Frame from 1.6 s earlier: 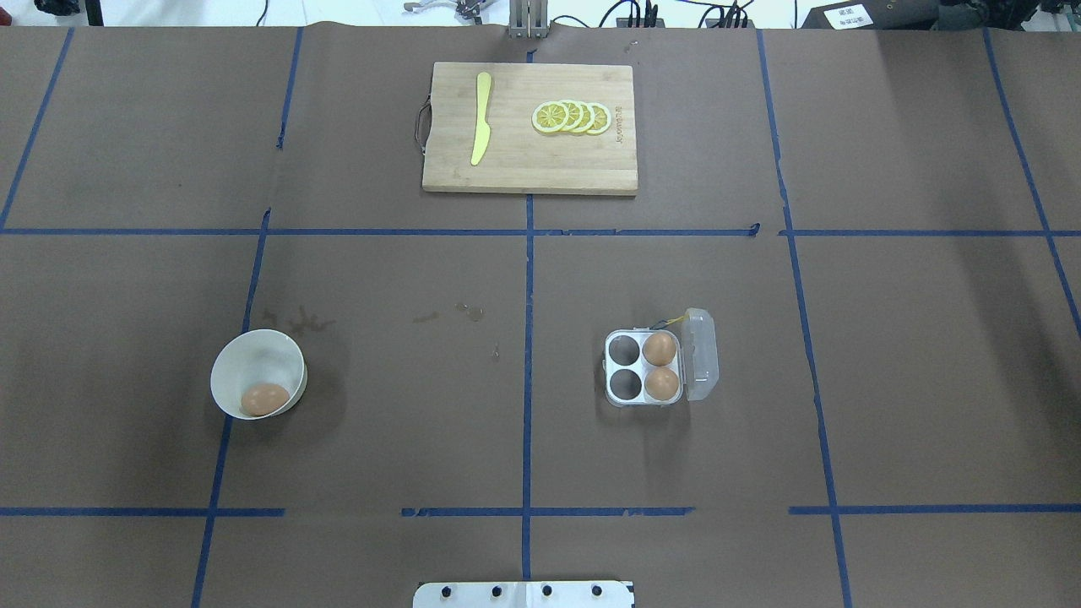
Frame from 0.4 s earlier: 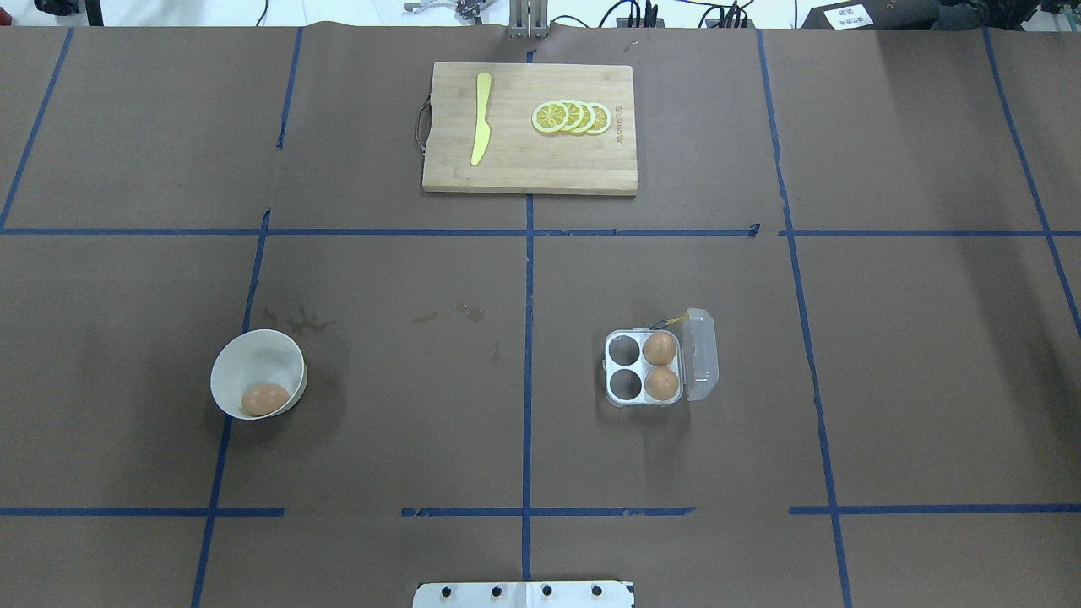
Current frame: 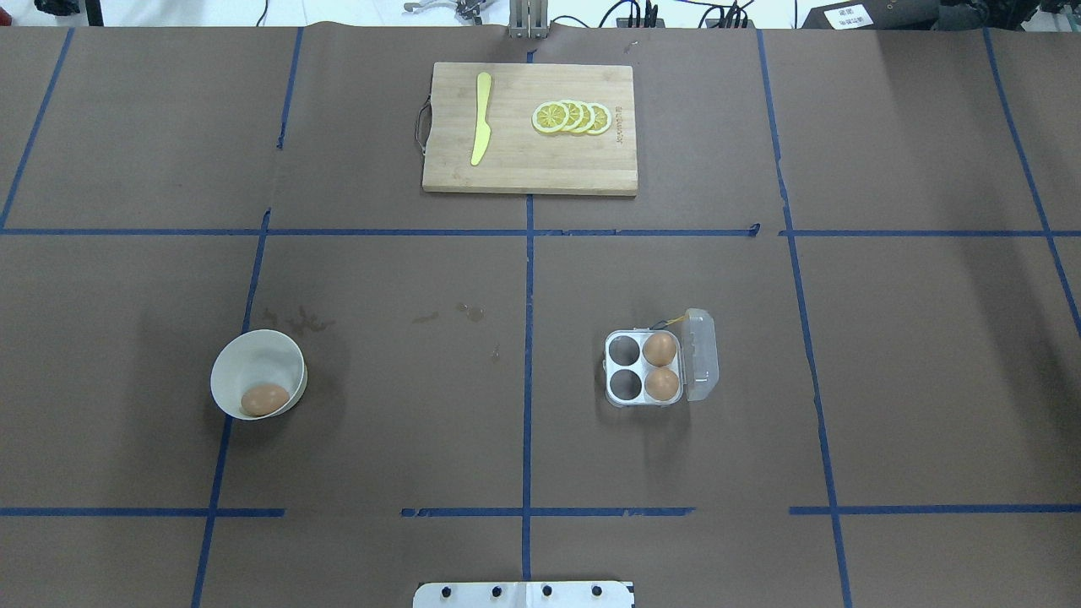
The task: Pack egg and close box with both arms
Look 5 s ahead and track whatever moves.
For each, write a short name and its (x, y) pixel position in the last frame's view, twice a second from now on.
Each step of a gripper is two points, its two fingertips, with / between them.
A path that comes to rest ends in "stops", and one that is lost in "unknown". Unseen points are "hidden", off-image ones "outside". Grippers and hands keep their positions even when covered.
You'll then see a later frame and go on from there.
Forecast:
robot's left gripper: outside (120, 248)/(154, 282) (227, 323)/(246, 365) (272, 347)/(284, 392) (276, 341)/(287, 386) (266, 343)/(274, 387) (260, 352)/(268, 392) stops

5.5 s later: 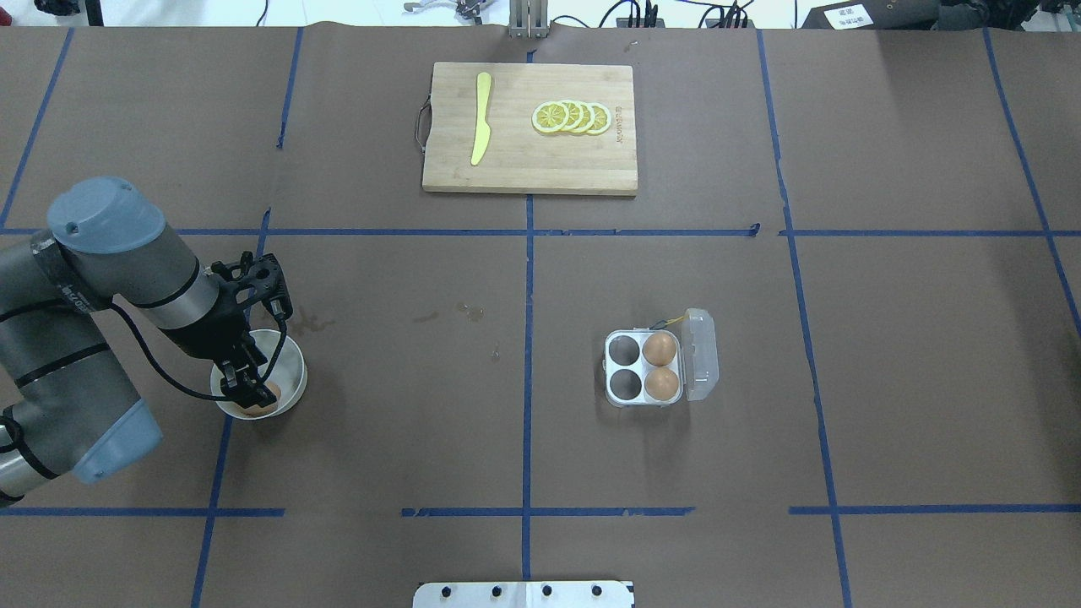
brown egg: (258, 397) (254, 395) (250, 394) (240, 387) (243, 369) (298, 322) (372, 290) (486, 306) (578, 339) (610, 359) (626, 371)
robot's left gripper: (262, 365)/(270, 402) (262, 371)/(269, 405) (256, 376)/(262, 405) (247, 377)/(252, 403) (253, 354)/(260, 381) (303, 309)/(315, 336) (379, 267)/(401, 289) (485, 285)/(510, 306) (583, 325)/(610, 345) (618, 338)/(646, 357) (624, 347)/(652, 366)

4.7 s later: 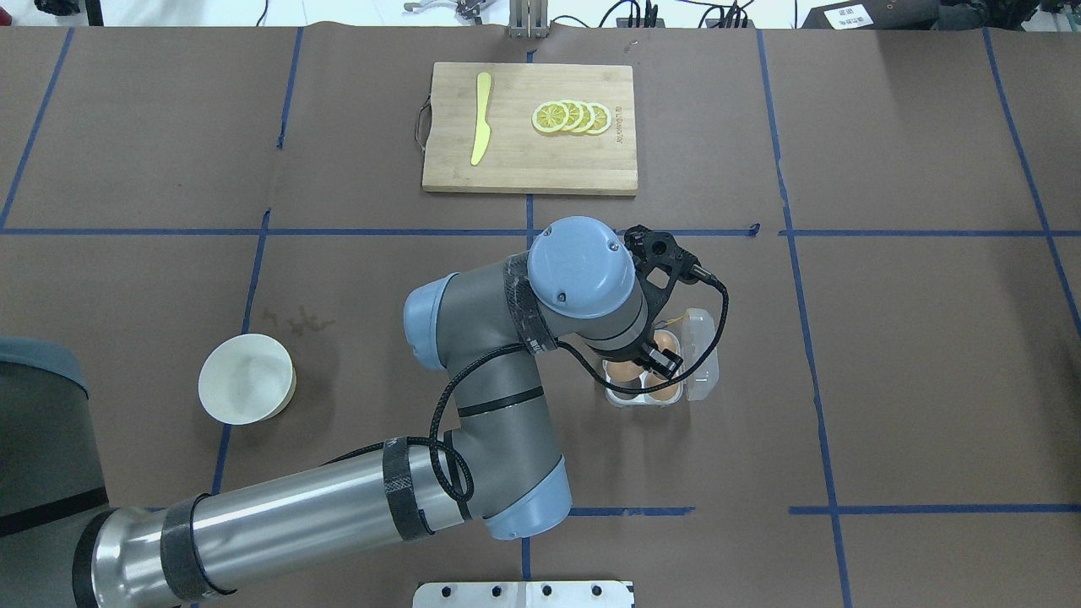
robot's left gripper: (623, 344)/(651, 364) (624, 348)/(652, 367) (625, 347)/(658, 366) (611, 337)/(670, 368) (583, 300)/(645, 328) (434, 231)/(495, 256) (248, 141)/(303, 175) (146, 116)/(202, 156) (138, 120)/(194, 159) (134, 121)/(191, 160) (74, 117)/(131, 157)
robot's right gripper: outside outside outside outside outside (1022, 248)/(1074, 254) (886, 288)/(913, 293) (790, 330)/(790, 330) (678, 335)/(678, 335) (591, 320)/(591, 320) (693, 275)/(713, 282)

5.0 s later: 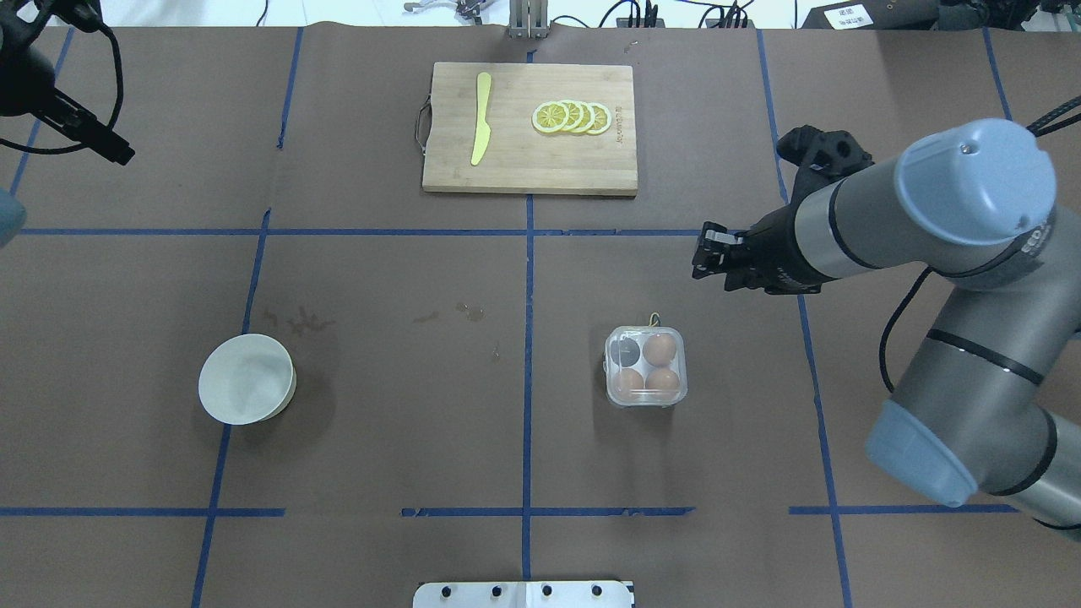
robot's left gripper: (67, 116)/(124, 156) outside outside outside outside outside outside outside outside outside outside
robot's right gripper: (702, 272)/(726, 281) (901, 237)/(968, 247) outside outside outside outside outside outside outside outside outside

